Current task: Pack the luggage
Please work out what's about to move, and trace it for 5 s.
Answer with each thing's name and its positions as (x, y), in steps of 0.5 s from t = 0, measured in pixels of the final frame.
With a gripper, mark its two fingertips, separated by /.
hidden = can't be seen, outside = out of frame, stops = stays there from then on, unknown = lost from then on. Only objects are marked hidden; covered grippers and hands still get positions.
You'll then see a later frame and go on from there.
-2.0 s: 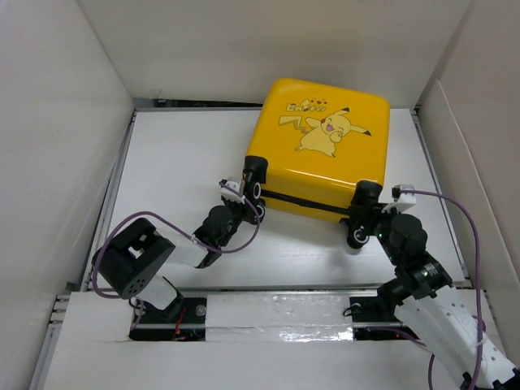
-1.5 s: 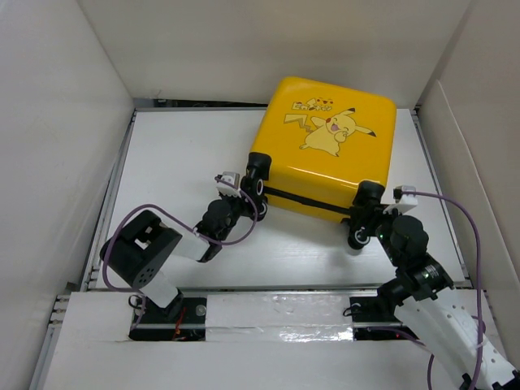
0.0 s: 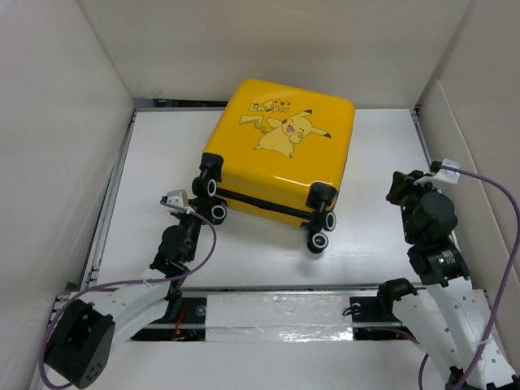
yellow Pikachu suitcase: (279, 155) (275, 152) (277, 152) (279, 151) (280, 151) (299, 145) (330, 142) stops
robot's left gripper: (205, 192)/(205, 192) (214, 187)/(218, 188) (173, 184)/(190, 177) (187, 167)/(209, 157) (196, 173)/(209, 168) (229, 166)/(236, 166) (312, 218)/(313, 219) (267, 189)/(274, 192) (275, 223)/(281, 225) (294, 215)/(304, 218) (296, 211)/(304, 212)
robot's right gripper: (396, 171)/(396, 171) (269, 216)/(285, 199) (290, 196)/(301, 190) (335, 183)/(355, 180) (332, 188)/(354, 182) (333, 189)/(346, 183) (315, 205)/(333, 192) (302, 214)/(325, 200) (297, 203)/(312, 196) (300, 200)/(315, 193) (295, 204)/(310, 195)

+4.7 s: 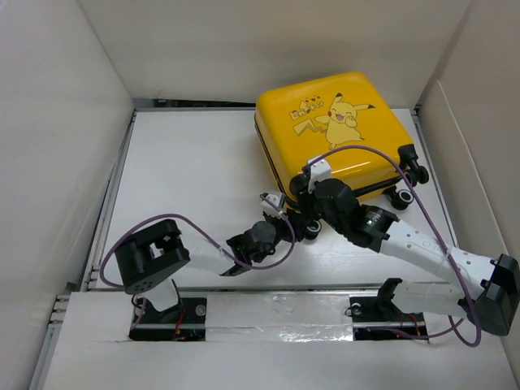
robot's left gripper: (295, 214)/(305, 217) (295, 210)/(303, 210) (293, 213)/(301, 213) (281, 216)/(294, 217) (280, 212)/(294, 213) (291, 203)/(293, 204) (294, 209)/(294, 209) (243, 210)/(243, 210) (284, 198)/(298, 204) (300, 211)/(314, 219) (301, 218)/(313, 225)
robot's right gripper: (296, 202)/(311, 194) (296, 204)/(310, 195) (295, 207)/(308, 197) (280, 210)/(293, 200) (280, 208)/(294, 198) (280, 200)/(294, 191) (289, 205)/(304, 196) (306, 219)/(318, 211) (307, 228)/(327, 211) (321, 230)/(323, 229) (301, 231)/(308, 227)

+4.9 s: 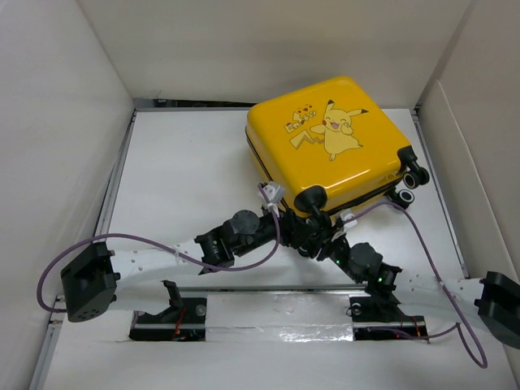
yellow Pikachu suitcase: (331, 149) (331, 149) (331, 149) (331, 148) (332, 147) (337, 144) (342, 142) stops
robot's left gripper: (301, 219)/(313, 226) (300, 218)/(311, 223) (301, 208)/(312, 213) (311, 212)/(321, 217) (309, 211)/(318, 215) (326, 211)/(334, 212) (339, 209)/(355, 211) (284, 167)/(298, 174) (274, 196)/(289, 199) (283, 202)/(293, 206) (248, 185)/(259, 185)
robot's right gripper: (300, 233)/(308, 229) (314, 220)/(315, 219) (301, 225)/(307, 223) (299, 223)/(308, 221) (303, 222)/(303, 222) (314, 230)/(314, 230) (290, 239)/(290, 239) (309, 231)/(317, 232) (327, 237)/(343, 241) (334, 241)/(353, 239) (283, 207)/(302, 210)

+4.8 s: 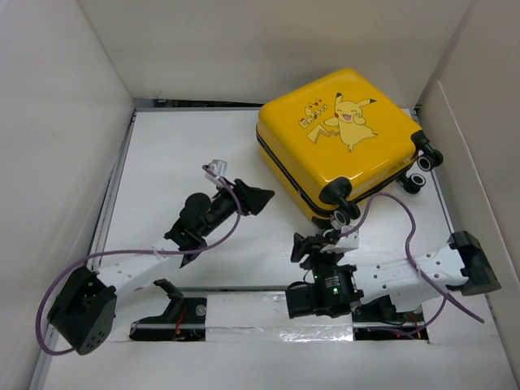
robot's left gripper: (260, 188)/(271, 191) (249, 188)/(259, 188) (282, 213)/(291, 216) (291, 211)/(300, 215) (295, 206)/(304, 210) (296, 209)/(306, 213) (299, 208)/(307, 213) (300, 205)/(309, 210) (300, 207)/(309, 212) (307, 201)/(316, 206) (308, 202)/(317, 207)
robot's right gripper: (297, 230)/(317, 232) (285, 145)/(302, 145) (315, 193)/(315, 193) (318, 227)/(318, 227) (330, 227)/(335, 227) (330, 214)/(337, 214) (330, 214)/(336, 215) (331, 219)/(338, 222) (329, 207)/(338, 207) (333, 211)/(340, 212) (327, 214)/(336, 215)

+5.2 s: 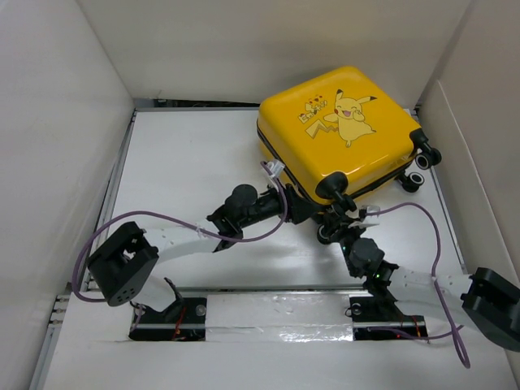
robot's left gripper: (309, 202)/(318, 207) (318, 199)/(327, 205) (340, 193)/(350, 199) (345, 194)/(355, 200) (263, 175)/(265, 175) (269, 219)/(279, 222) (288, 209)/(296, 212) (290, 205)/(296, 206) (289, 203)/(289, 203) (273, 192)/(273, 192) (242, 176)/(255, 174)
robot's right gripper: (327, 211)/(336, 211) (327, 210)/(327, 210) (311, 215)/(311, 215) (285, 212)/(293, 211) (293, 235)/(293, 235) (305, 196)/(334, 196) (296, 196)/(319, 190) (294, 198)/(309, 193) (295, 196)/(310, 191) (298, 198)/(312, 193) (291, 203)/(306, 196)

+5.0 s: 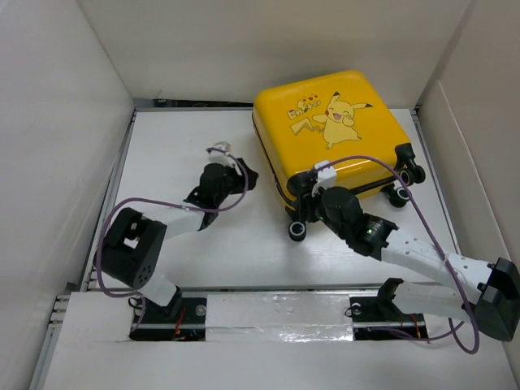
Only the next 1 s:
yellow Pikachu suitcase: (331, 141) (318, 147) (311, 150)
robot's left gripper: (242, 176)/(255, 174) (196, 162)/(214, 156) (176, 169)/(197, 167)
robot's right gripper: (291, 203)/(306, 196) (247, 210)/(268, 196) (329, 186)/(355, 165)

